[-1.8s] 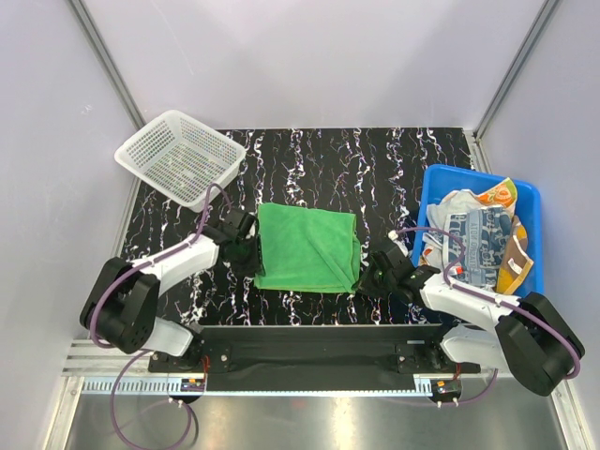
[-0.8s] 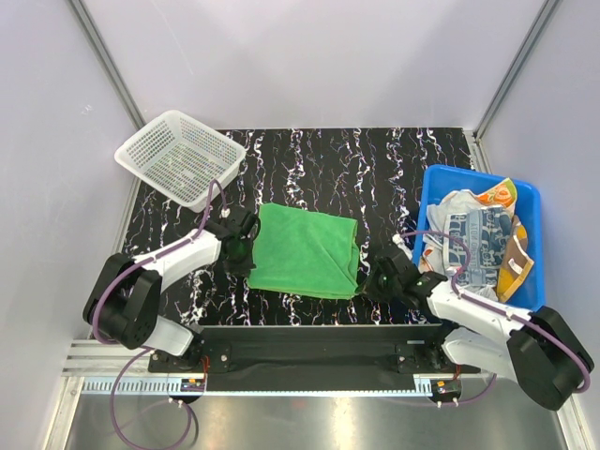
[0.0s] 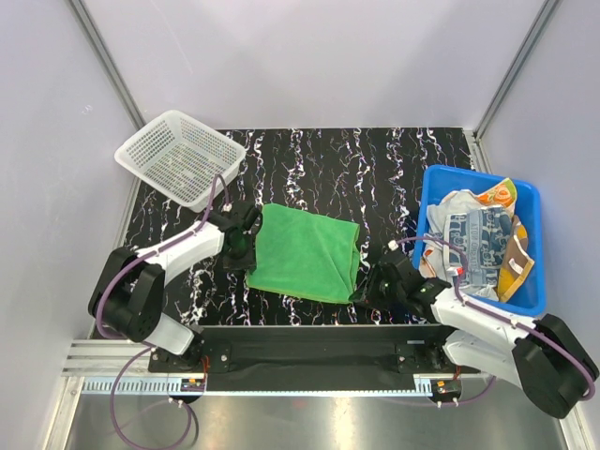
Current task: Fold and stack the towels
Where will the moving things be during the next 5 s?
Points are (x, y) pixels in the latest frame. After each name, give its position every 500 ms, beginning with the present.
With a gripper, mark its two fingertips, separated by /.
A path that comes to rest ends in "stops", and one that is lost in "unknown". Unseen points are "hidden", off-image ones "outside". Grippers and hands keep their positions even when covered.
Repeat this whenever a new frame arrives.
green towel: (304, 255) (304, 255) (304, 255) (304, 255) (304, 255) (308, 239) (317, 194) (320, 179) (319, 201) (318, 223) (318, 234)
robot's left gripper: (239, 272)/(250, 271) (251, 204)/(268, 206) (259, 215)/(273, 218) (259, 202)/(274, 205) (265, 206)/(275, 209) (273, 203)/(273, 203) (261, 146)/(261, 146) (259, 165)/(259, 165) (273, 205)/(273, 205) (265, 177)/(276, 177) (258, 210)/(272, 211)
robot's right gripper: (351, 299)/(356, 301) (345, 232)/(356, 234) (358, 219)/(369, 222) (352, 223)/(361, 226) (353, 225)/(359, 227) (359, 220)/(359, 220) (376, 155)/(376, 155) (390, 169)/(390, 169) (382, 202)/(382, 202) (364, 189)/(369, 189) (361, 203)/(369, 204)

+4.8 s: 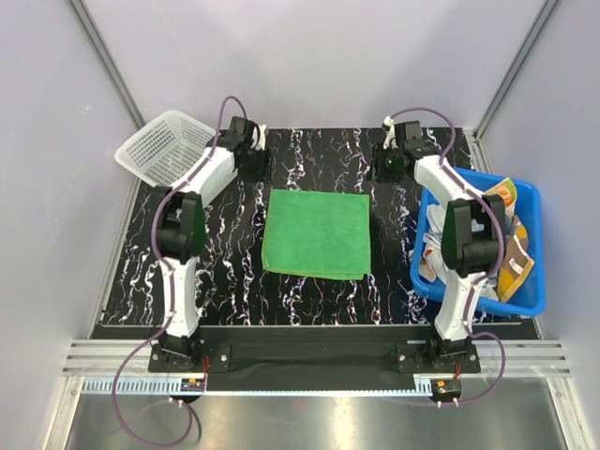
robot's left gripper: (258, 182)/(271, 183) (267, 251)/(280, 252) (269, 262)/(273, 262) (267, 263)/(267, 263) (261, 265)/(261, 265) (260, 256)/(269, 257) (263, 261)/(271, 261) (267, 262)/(267, 262) (262, 263)/(268, 263) (264, 260)/(269, 260) (269, 262)/(269, 262)
robot's right gripper: (367, 180)/(376, 180) (352, 258)/(355, 257) (358, 275)/(358, 275) (364, 280)/(364, 280) (364, 280)/(364, 280) (363, 262)/(368, 263) (362, 266)/(368, 267) (365, 269)/(365, 269) (364, 268)/(370, 269) stops

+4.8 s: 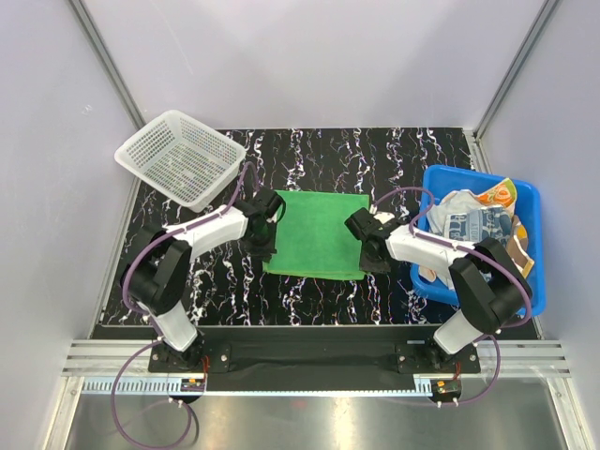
green towel: (318, 234) (318, 234) (317, 234) (317, 234) (317, 234) (317, 234) (317, 234) (317, 235) (315, 235) (313, 241) (309, 247)
robot's left gripper: (268, 260)/(269, 260) (269, 262)/(269, 262) (268, 262)/(268, 262) (267, 255)/(267, 255) (263, 257)/(269, 257) (263, 265)/(269, 265) (266, 266)/(266, 266) (265, 264)/(265, 264) (257, 252)/(257, 252) (254, 266)/(254, 266) (247, 272)/(247, 272)
robot's right gripper: (369, 270)/(374, 271) (368, 270)/(373, 271) (367, 270)/(367, 270) (368, 267)/(368, 267) (365, 266)/(365, 266) (366, 266)/(366, 266) (366, 266)/(366, 266) (366, 266)/(366, 266) (365, 256)/(365, 256) (365, 284)/(365, 284) (356, 283)/(356, 283)

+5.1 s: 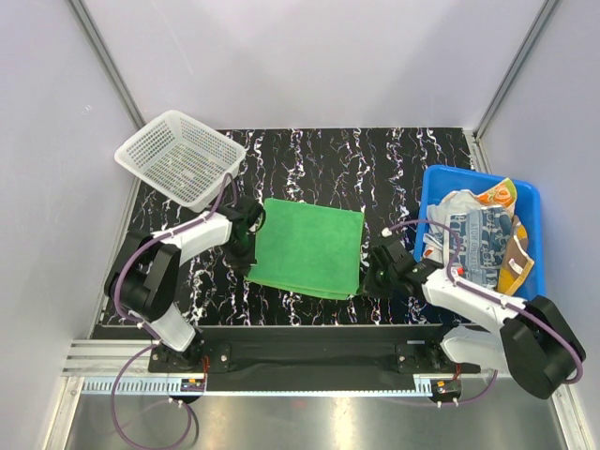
robot's left gripper: (246, 274)/(246, 274) (249, 255)/(249, 255) (238, 272)/(238, 272) (231, 273)/(239, 274) (258, 193)/(271, 197) (266, 190)/(277, 195) (269, 196)/(278, 201) (267, 199)/(274, 203) stops
robot's right gripper: (358, 291)/(358, 291) (347, 283)/(347, 283) (348, 301)/(348, 301) (343, 304)/(348, 306) (349, 226)/(360, 227) (354, 217)/(364, 217) (358, 226)/(363, 226) (358, 227)/(362, 228) (361, 228)/(361, 228) stops

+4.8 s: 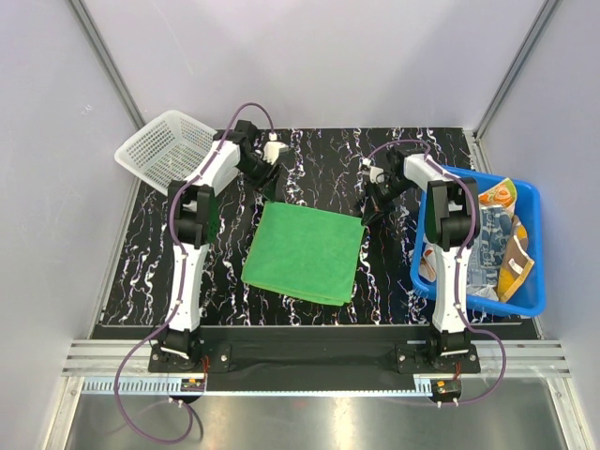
green towel: (305, 253) (306, 251) (314, 202) (319, 183) (319, 213) (318, 228) (318, 226) (318, 236) (318, 243) (318, 247) (319, 250)
robot's left gripper: (264, 195)/(274, 200) (269, 200)/(269, 201) (269, 183)/(269, 183) (259, 143)/(259, 143) (256, 174)/(256, 174) (268, 189)/(268, 189) (266, 184)/(266, 184) (267, 209)/(267, 209) (264, 227)/(264, 227) (268, 241)/(268, 241) (266, 243)/(267, 244)
robot's right gripper: (363, 224)/(363, 224) (363, 221)/(363, 221) (373, 192)/(373, 192) (387, 153)/(387, 153) (386, 185)/(386, 185) (368, 193)/(368, 193) (371, 193)/(371, 193) (375, 215)/(375, 215) (374, 232)/(374, 232) (374, 248)/(374, 248) (371, 258)/(373, 258)

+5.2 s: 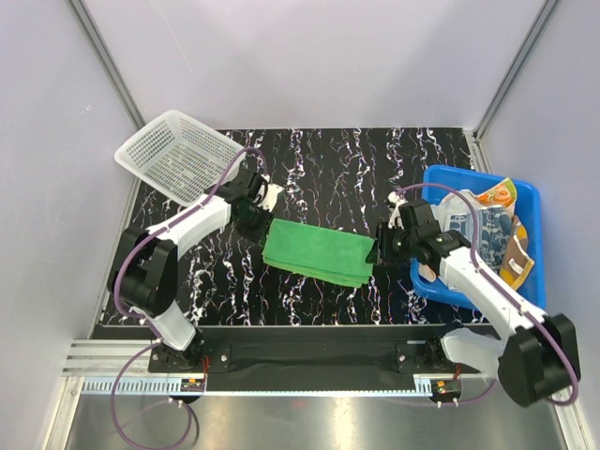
robot's left gripper: (258, 241)/(263, 244) (256, 241)/(264, 243) (243, 243)/(253, 241) (248, 248)/(259, 244) (259, 252)/(269, 249) (260, 255)/(267, 253) (261, 255)/(261, 255) (260, 257)/(260, 257) (260, 259)/(260, 259) (258, 272)/(259, 271) (259, 253)/(266, 251)
robot's right gripper: (367, 260)/(374, 260) (368, 257)/(374, 258) (362, 245)/(368, 245) (364, 238)/(371, 239) (366, 252)/(373, 256) (366, 255)/(372, 258) (370, 253)/(370, 253) (371, 252)/(371, 252) (374, 261)/(374, 261) (372, 278)/(372, 278) (361, 264)/(364, 266)

